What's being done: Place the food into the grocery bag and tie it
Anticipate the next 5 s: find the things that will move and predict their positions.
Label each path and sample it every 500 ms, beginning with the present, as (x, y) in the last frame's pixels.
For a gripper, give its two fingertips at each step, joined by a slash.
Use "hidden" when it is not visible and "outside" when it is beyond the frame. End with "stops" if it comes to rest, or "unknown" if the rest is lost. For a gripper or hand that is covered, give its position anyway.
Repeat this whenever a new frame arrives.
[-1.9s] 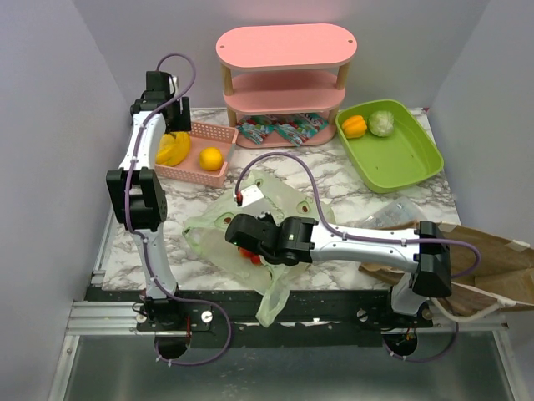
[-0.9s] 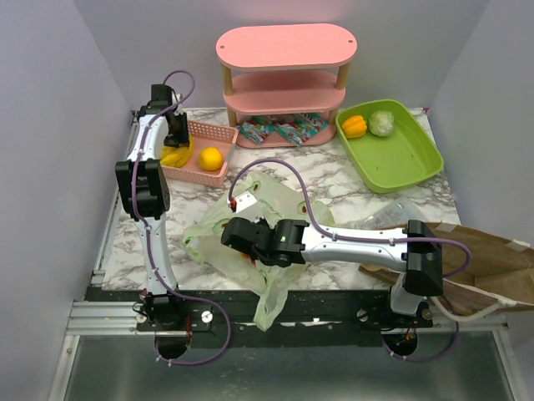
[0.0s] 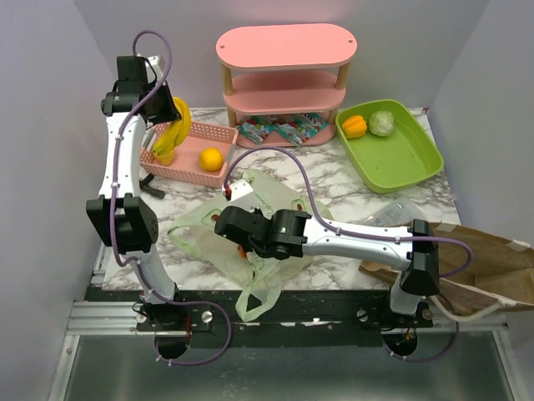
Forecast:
yellow banana bunch: (173, 129) (181, 158) (197, 197) (210, 246) (218, 269) (227, 259) (237, 248) (246, 241) (253, 237) (259, 231) hidden
light green plastic grocery bag: (253, 234) (251, 233) (253, 233) (257, 232) (259, 231) (262, 231) (263, 231) (264, 233) (266, 234) stops
robot's left gripper: (176, 117)/(178, 117) (182, 147)/(184, 146) (204, 195)/(206, 196) (211, 247)/(213, 248) (219, 269)/(220, 270) (228, 255)/(229, 255) (239, 236)/(240, 236) (249, 223)/(251, 222) (254, 214)/(255, 213) (258, 204)/(260, 202) (241, 209)/(260, 200)
robot's right gripper: (246, 233)/(246, 233) (245, 234)/(245, 234) (251, 230)/(251, 230) (256, 223)/(256, 223) (257, 219)/(257, 219) (259, 214)/(259, 214) (259, 216)/(259, 216) (259, 215)/(259, 215) (261, 217)/(261, 217) stops

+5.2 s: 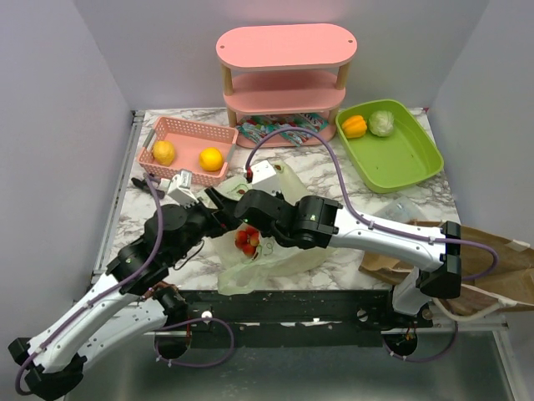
yellow banana bunch: hidden hidden hidden hidden (258, 198) (223, 199) (224, 206) (225, 204) (224, 204) stops
light green plastic grocery bag: (268, 229) (267, 228) (268, 228) (269, 227) (267, 219) (248, 214) (246, 223) (249, 225) stops
brown paper bag: (463, 267) (463, 267) (463, 267) (463, 267) (459, 267) (459, 262) (456, 261) (454, 266) (452, 260) stops
robot's left gripper: (232, 211)/(251, 205) (196, 228)/(227, 229) (182, 219)/(210, 220) (209, 207)/(209, 207) (199, 210)/(199, 210) (184, 218)/(184, 218) (191, 227)/(191, 227) (197, 224)/(197, 224) stops
robot's right gripper: (265, 215)/(265, 215) (265, 214)/(265, 214) (266, 214)/(266, 214) (270, 211)/(270, 211) (270, 178)/(270, 178) (229, 152)/(229, 152) (236, 173)/(264, 157) (261, 155)/(296, 146) (303, 107)/(333, 116) (350, 104)/(369, 125) (355, 116)/(370, 137)

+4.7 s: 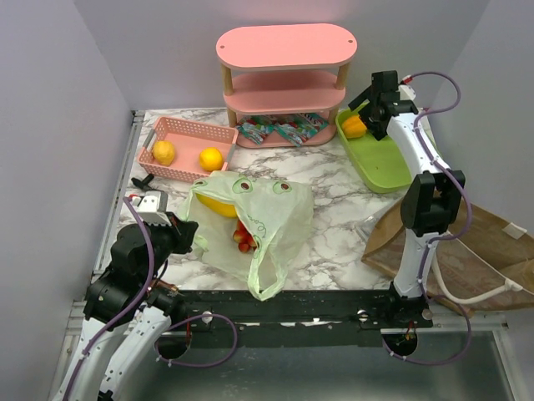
orange bell pepper: (354, 126) (354, 126) (354, 126) (354, 127) (355, 128) (356, 130) (363, 132) (368, 131) (365, 132) (324, 145) (266, 172)
robot's right gripper: (354, 110)/(371, 132) (353, 115)/(365, 137) (347, 123)/(357, 145) (354, 120)/(361, 142) (354, 125)/(356, 135) (357, 132)/(359, 139) (364, 136)/(368, 144) (375, 131)/(380, 139) (369, 133)/(375, 140) (321, 150)/(329, 154) (278, 161)/(285, 164)

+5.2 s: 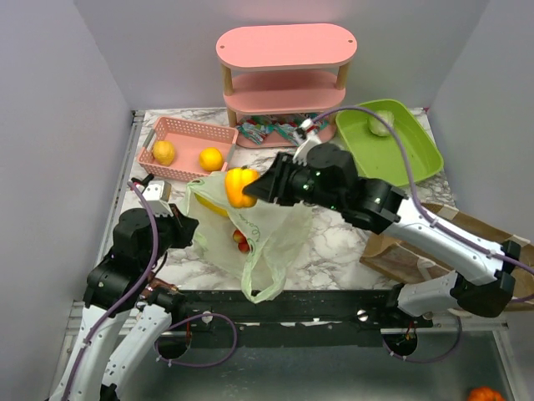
orange bell pepper: (242, 187) (226, 212) (215, 222) (212, 210) (215, 216) (221, 230) (225, 240) (225, 239) (225, 238) (225, 233) (225, 232)
robot's left gripper: (197, 220)/(197, 220) (195, 221)/(196, 221) (198, 226)/(198, 226) (205, 235)/(205, 235) (209, 236)/(209, 236) stops
robot's right gripper: (248, 188)/(256, 189) (221, 226)/(231, 225) (220, 223)/(230, 221) (213, 210)/(224, 208) (210, 207)/(224, 203) (207, 219)/(232, 212) (225, 235)/(251, 228) (269, 196)/(299, 192) (293, 154)/(327, 157) (325, 115)/(355, 125) (336, 102)/(360, 119)

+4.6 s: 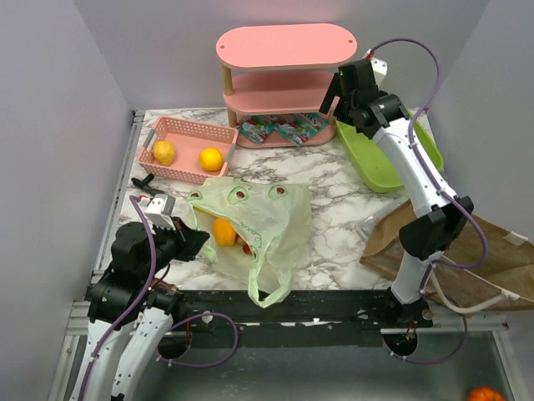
green cabbage: hidden hidden (381, 123) (381, 123) (381, 123) (380, 121) (380, 125) (369, 125) (348, 135) (313, 164) (267, 203)
red fruit cluster: (255, 236) (255, 236) (255, 236) (255, 236) (255, 236) (255, 236) hidden hidden hidden hidden (266, 236)
robot's left gripper: (209, 233)/(209, 233) (209, 233)/(209, 233) (207, 231)/(207, 231) (207, 229)/(207, 229) (206, 228)/(206, 228) (206, 228)/(206, 228) (205, 228)/(205, 228) (202, 226)/(202, 226) (200, 226)/(200, 226) (201, 226)/(201, 226) (204, 207)/(204, 207)
robot's right gripper: (329, 107)/(358, 119) (349, 106)/(371, 124) (374, 113)/(391, 132) (380, 116)/(396, 135) (378, 117)/(392, 136) (381, 120)/(386, 128) (381, 123)/(386, 131) (376, 126)/(383, 134) (342, 129)/(349, 136) (328, 160)/(334, 163) (282, 200)/(289, 196)

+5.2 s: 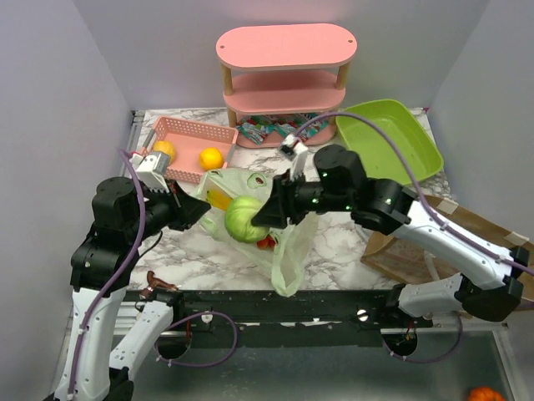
yellow banana bunch: (226, 203) (227, 206) (226, 207) (225, 209) (224, 212) (223, 212) (223, 213) (223, 219) (223, 230) (224, 237) (225, 229)
light green plastic grocery bag: (260, 221) (260, 221) (259, 225) (259, 226) (256, 230) (254, 231) (253, 231) (250, 233) (246, 238) (243, 240) (244, 235)
orange bell pepper: hidden hidden hidden (245, 229) (242, 233) (241, 234) (240, 234) (236, 241) (231, 252) (228, 259) (232, 250)
green cabbage: (248, 219) (229, 236) (239, 225) hidden (265, 261) (265, 262) (264, 264) (258, 264) (248, 264) (242, 263) (249, 255)
red fruit cluster: (266, 236) (265, 236) (265, 238) (266, 238) (264, 237) (262, 237) (260, 238) (256, 240) (251, 242) (248, 242) (251, 232)
robot's left gripper: (210, 204)/(210, 204) (216, 212)/(216, 212) (214, 215)/(214, 215) (212, 218)/(212, 218) (212, 219)/(212, 219) (213, 220)/(213, 220) (213, 219)/(213, 219) (213, 220)/(213, 220) (213, 221)/(213, 221) (206, 200)/(206, 200) (214, 196)/(214, 196)
robot's right gripper: (255, 218)/(263, 213) (232, 238)/(242, 231) (239, 225)/(252, 220) (239, 220)/(261, 210) (230, 222)/(261, 209) (263, 245)/(291, 233) (261, 291)/(285, 279) (249, 297)/(264, 290) (248, 294)/(249, 294) (271, 197)/(271, 197) (286, 186)/(286, 186)

